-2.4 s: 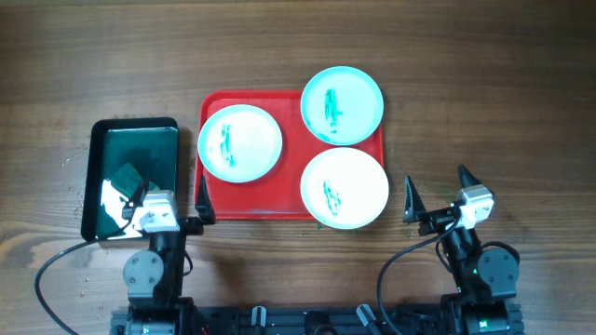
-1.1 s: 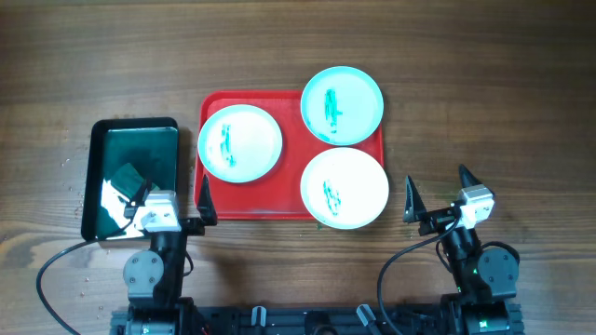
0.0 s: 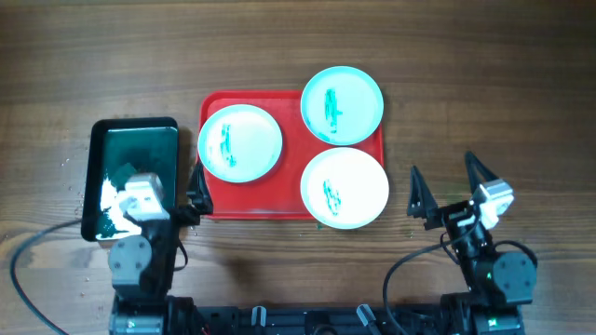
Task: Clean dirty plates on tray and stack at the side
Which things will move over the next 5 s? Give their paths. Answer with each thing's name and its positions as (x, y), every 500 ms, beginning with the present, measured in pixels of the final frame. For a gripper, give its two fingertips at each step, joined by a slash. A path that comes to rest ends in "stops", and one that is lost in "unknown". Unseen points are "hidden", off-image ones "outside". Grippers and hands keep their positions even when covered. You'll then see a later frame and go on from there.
green sponge: (129, 181) hidden (141, 190) (141, 190) (141, 190) (141, 190) (141, 191) (141, 193) (141, 180) (198, 164) (230, 153)
robot's left gripper: (143, 167)/(194, 159) (154, 113)/(204, 105) (195, 115)/(235, 103) (121, 159)/(164, 127) (128, 159)/(165, 133) (132, 187)/(146, 174) (124, 194)/(140, 180) (137, 197)/(146, 189) (138, 178)/(138, 178) (204, 135)/(205, 135) (242, 162)/(242, 162)
robot's right gripper: (415, 165)/(466, 152) (384, 87)/(428, 69) (349, 85)/(370, 81) (274, 142)/(294, 139) (276, 140)/(284, 140) (279, 139)/(279, 139) (278, 139)/(279, 139) (278, 139)/(279, 139) (277, 140)/(277, 140) (281, 146)/(281, 146) (279, 145)/(280, 145)

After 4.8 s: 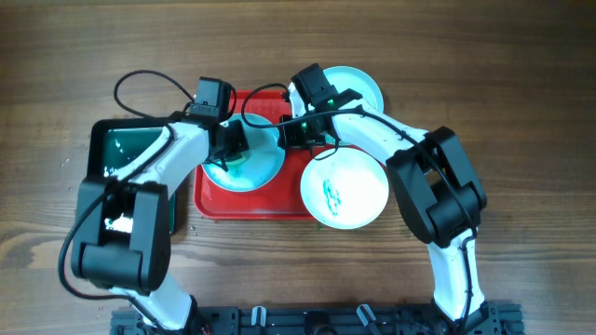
light blue plate: (243, 153) (242, 148) (243, 147) (245, 149) (242, 154) (243, 157) (244, 157) (244, 155) (263, 133) (267, 125) (308, 116)
green sponge: (233, 155) (225, 150) (234, 144) (254, 138) (232, 150) (227, 158) (226, 161) (227, 142) (188, 114) (180, 112) (199, 116)
robot's left gripper: (233, 148)/(233, 148) (230, 165)/(230, 165) (242, 134)/(242, 134) (252, 132)/(252, 132) (217, 169)/(217, 169) (240, 140)/(241, 140) (266, 159)/(267, 159) (229, 147)/(229, 147) (173, 98)/(173, 98) (173, 101)/(173, 101) (189, 105)/(189, 105)
robot's right gripper: (279, 144)/(280, 144) (279, 145)/(279, 145) (281, 143)/(282, 143) (281, 143)/(282, 143) (279, 145)/(279, 145) (279, 146)/(279, 146) (279, 145)/(280, 145) (282, 151)/(282, 151) (313, 115)/(314, 115) (303, 114)/(303, 114) (304, 130)/(305, 130)

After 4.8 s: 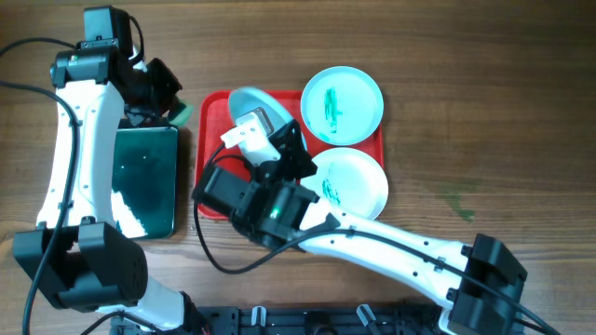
light blue plate: (266, 124) (370, 104) (434, 153) stops
white plate: (345, 188) (345, 188) (345, 188) (340, 189) (336, 191) (308, 184) (270, 173) (266, 171) (255, 165) (246, 165) (241, 167)
green sponge: (180, 113) (229, 120) (228, 115) (229, 114) (229, 112) (229, 111) (229, 111) (227, 112) (225, 130) (228, 161) (236, 177)
robot's left gripper: (173, 102)/(173, 102) (224, 107)/(225, 107) (223, 103)/(223, 103) (223, 99)/(223, 99) (223, 98)/(223, 98) (223, 98)/(223, 98) (223, 98)/(223, 98) (220, 98)/(221, 98) (218, 114)/(218, 114) (229, 161)/(230, 161) (235, 174)/(235, 174)
robot's right gripper: (295, 119)/(296, 119) (423, 107)/(424, 107) (469, 166)/(481, 175) (393, 175)/(408, 178) (382, 189)/(385, 189) (337, 178)/(337, 178) (297, 165)/(304, 166) (305, 168)/(314, 167) (294, 160)/(294, 160) (285, 159)/(285, 159) (277, 157)/(277, 157)

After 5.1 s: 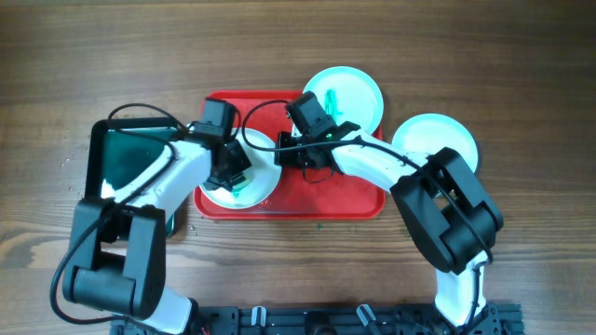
white plate: (240, 167) (247, 155) (248, 156) (250, 154) (250, 154) (250, 154) (255, 150) (287, 151) (307, 135) (278, 138) (237, 170)
green sponge: (237, 180) (239, 157) (236, 164) (230, 163) (247, 154) (234, 145) (235, 136) (201, 103) (205, 106) stops
robot's left gripper: (236, 173)/(236, 173) (235, 154)/(235, 153) (242, 151)/(242, 151) (221, 156)/(221, 156) (257, 155)/(257, 155) (234, 154)/(234, 154) (233, 141)/(233, 141) (200, 107)/(200, 107) (202, 108)/(202, 108) (202, 109)/(202, 109) (203, 113)/(203, 113)
robot's right gripper: (277, 157)/(278, 157) (284, 155)/(284, 155) (272, 142)/(282, 139) (287, 151)/(288, 151) (289, 151)/(289, 151) (288, 150)/(289, 150) (288, 150)/(289, 150) (331, 145)/(331, 145) (343, 136)/(343, 136) (312, 131)/(313, 131) (269, 163)/(285, 159)

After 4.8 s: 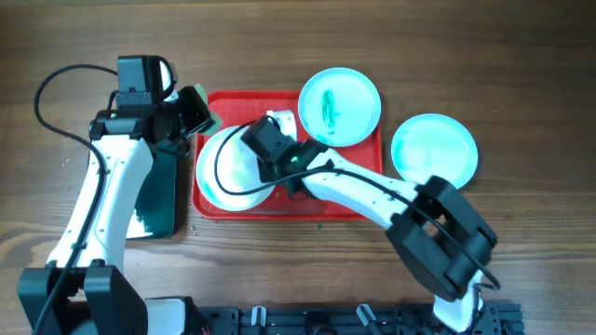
white plate: (237, 168) (237, 174) (241, 170) (253, 151) (254, 150) (255, 148) (262, 147) (278, 148) (297, 135) (341, 122) (431, 132)
green sponge: (207, 110) (207, 110) (209, 118) (219, 148) (233, 143) (247, 139) (247, 128) (228, 108) (218, 100) (216, 106) (224, 118)
robot's left gripper: (203, 112)/(203, 112) (203, 113)/(203, 113) (203, 113)/(203, 113) (218, 150)/(218, 150) (246, 174)/(247, 174) (229, 147)/(230, 147) (211, 87)/(211, 87) (208, 105)/(208, 105) (215, 104)/(216, 104) (215, 108)/(215, 108) (227, 113)/(227, 113)
robot's right gripper: (275, 159)/(277, 159) (263, 149)/(272, 141) (272, 149)/(272, 149) (292, 147)/(292, 147) (293, 146)/(293, 146) (295, 143)/(295, 143) (283, 153)/(300, 153) (300, 164)/(300, 164) (331, 134)/(332, 134) (333, 134)/(333, 134) (499, 140)/(500, 140)

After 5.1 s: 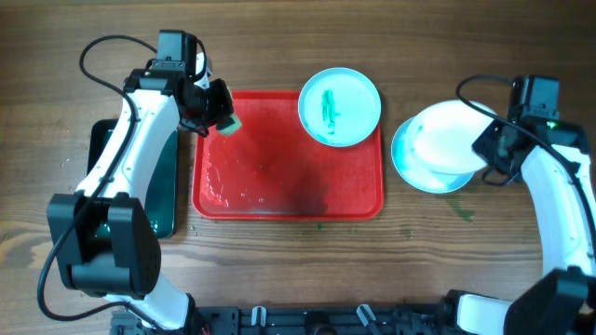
white plate: (453, 137) (435, 153) stops
light blue plate: (340, 107) (340, 107) (340, 107) (339, 105) (324, 111) (289, 130) (271, 148) (266, 149) (259, 156) (256, 157) (253, 151)
green sponge: (227, 121) (227, 121) (227, 121) (227, 121) (227, 121) (227, 121) (227, 121) (226, 124) (229, 149) (239, 152) (242, 149)
robot's left gripper: (226, 113)/(226, 113) (225, 112)/(225, 112) (225, 113)/(225, 113) (225, 113)/(225, 113) (225, 113)/(225, 113) (224, 113)/(225, 113) (224, 114)/(225, 113) (224, 116)/(225, 116) (231, 144)/(231, 144) (272, 174)/(272, 174) (234, 144)/(234, 144)
robot's right gripper: (496, 155)/(496, 155) (405, 104)/(426, 114) (352, 141)/(358, 143) (300, 178)/(304, 178) (345, 127)/(362, 133) (314, 156)/(322, 157) (295, 129)/(315, 122) (305, 143)/(305, 143) (296, 154)/(296, 154) (294, 155)/(294, 155) (291, 152)/(291, 152)

